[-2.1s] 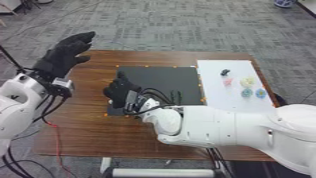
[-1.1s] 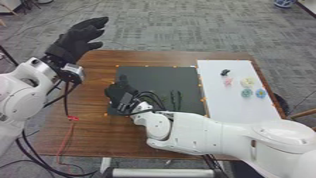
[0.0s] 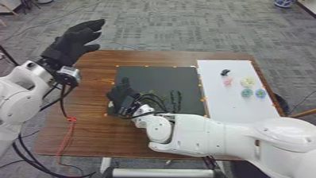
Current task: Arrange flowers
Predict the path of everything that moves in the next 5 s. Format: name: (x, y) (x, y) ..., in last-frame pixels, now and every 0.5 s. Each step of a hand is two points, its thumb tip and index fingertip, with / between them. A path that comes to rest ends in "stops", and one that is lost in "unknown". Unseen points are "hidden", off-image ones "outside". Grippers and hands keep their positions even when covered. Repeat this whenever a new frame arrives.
teal flower: (247, 93) (247, 93) (247, 93) hidden (247, 93) (247, 93) (246, 94) (240, 92) (195, 85) (152, 78) hidden
left black-gloved robot hand: (99, 47)/(105, 21) (95, 48)/(99, 22) (89, 49)/(93, 23) (74, 63)/(75, 36) (68, 73)/(66, 46) (65, 75)/(62, 49) (62, 74)/(59, 48) (61, 72)/(59, 45) (69, 63)/(68, 36) (78, 53)/(79, 26) (84, 47)/(86, 19)
right black-gloved robot hand: (114, 106)/(109, 98) (117, 107)/(110, 96) (113, 106)/(104, 90) (189, 77)/(191, 62) (237, 90)/(242, 77) (250, 98)/(254, 84) (243, 99)/(246, 88) (237, 96)/(238, 86) (194, 89)/(192, 78) (149, 83)/(145, 72) (139, 88)/(134, 77)

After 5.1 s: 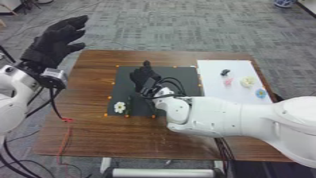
teal flower: hidden hidden hidden hidden hidden hidden hidden (138, 89) (134, 91) (130, 91) (130, 90)
left black-gloved robot hand: (85, 45)/(87, 17) (90, 44)/(93, 16) (94, 43)/(97, 16) (93, 42)/(98, 15) (92, 42)/(96, 15) (89, 44)/(93, 16) (86, 46)/(89, 18) (86, 46)/(88, 18) (86, 46)/(89, 18) (85, 46)/(88, 18) (76, 50)/(77, 21)
right black-gloved robot hand: (137, 89)/(131, 78) (130, 89)/(123, 78) (122, 90)/(115, 78) (123, 90)/(116, 78) (123, 88)/(117, 76) (128, 86)/(121, 74) (137, 86)/(131, 75) (138, 88)/(133, 79) (136, 91)/(131, 82) (136, 88)/(130, 76) (160, 71)/(163, 49)

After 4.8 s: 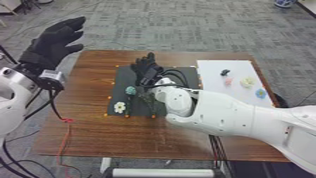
blue flower with yellow centre: (261, 93) (261, 93) (261, 93) (261, 93) hidden hidden hidden hidden (166, 76) hidden hidden
left black-gloved robot hand: (83, 47)/(85, 19) (69, 55)/(68, 27) (69, 66)/(68, 39) (68, 67)/(67, 40) (68, 67)/(67, 39) (67, 66)/(66, 39) (66, 66)/(65, 39) (65, 66)/(63, 38) (63, 70)/(60, 42) (57, 81)/(52, 54) (55, 84)/(51, 57)
right black-gloved robot hand: (137, 83)/(132, 66) (197, 64)/(208, 39) (252, 87)/(266, 69) (252, 99)/(260, 88) (253, 95)/(261, 84) (254, 92)/(261, 81) (252, 91)/(257, 81) (234, 88)/(235, 79) (187, 80)/(185, 70) (154, 81)/(150, 69) (138, 86)/(133, 72)

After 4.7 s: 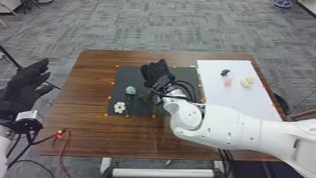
left black-gloved robot hand: (53, 87)/(48, 60) (57, 82)/(53, 56) (57, 82)/(52, 55) (57, 82)/(52, 55) (57, 82)/(52, 55) (57, 82)/(52, 55) (54, 84)/(49, 57) (52, 86)/(47, 59) stops
right black-gloved robot hand: (147, 85)/(143, 72) (132, 87)/(126, 73) (138, 89)/(131, 78) (139, 90)/(134, 78) (140, 90)/(136, 78) (139, 84)/(135, 68) (149, 60)/(149, 38) (203, 70)/(207, 51) (221, 80)/(224, 66) (227, 84)/(227, 73) (226, 85)/(224, 74)

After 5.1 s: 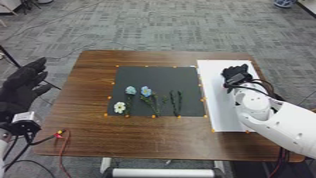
pink flower: (227, 85) (219, 73) (173, 68) (155, 83) (155, 89) (155, 89) (157, 91) stops
large cream flower: hidden hidden (247, 82) (247, 82) (247, 82) (247, 82) (247, 82) (247, 82) (247, 82) (241, 82) (231, 81)
right black-gloved robot hand: (225, 86)/(223, 75) (218, 75)/(217, 63) (176, 71)/(172, 59) (157, 86)/(151, 73) (157, 91)/(150, 79) (156, 91)/(150, 78) (156, 88)/(151, 74) (182, 75)/(182, 53) (226, 77)/(231, 58) (239, 85)/(244, 72) (231, 86)/(234, 73)

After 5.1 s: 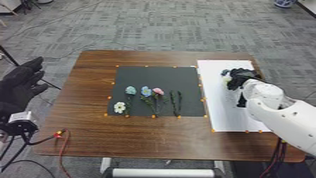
large cream flower: (229, 81) (223, 82) (216, 82) (198, 80) (167, 79) (171, 83) (175, 84) (177, 86) stops
right black-gloved robot hand: (229, 87)/(232, 74) (221, 86)/(223, 74) (214, 85)/(215, 73) (197, 83)/(198, 70) (168, 81)/(166, 68) (171, 85)/(169, 72) (174, 85)/(173, 72) (175, 85)/(176, 71) (178, 77)/(184, 59) (194, 76)/(199, 61) (212, 78)/(216, 66)

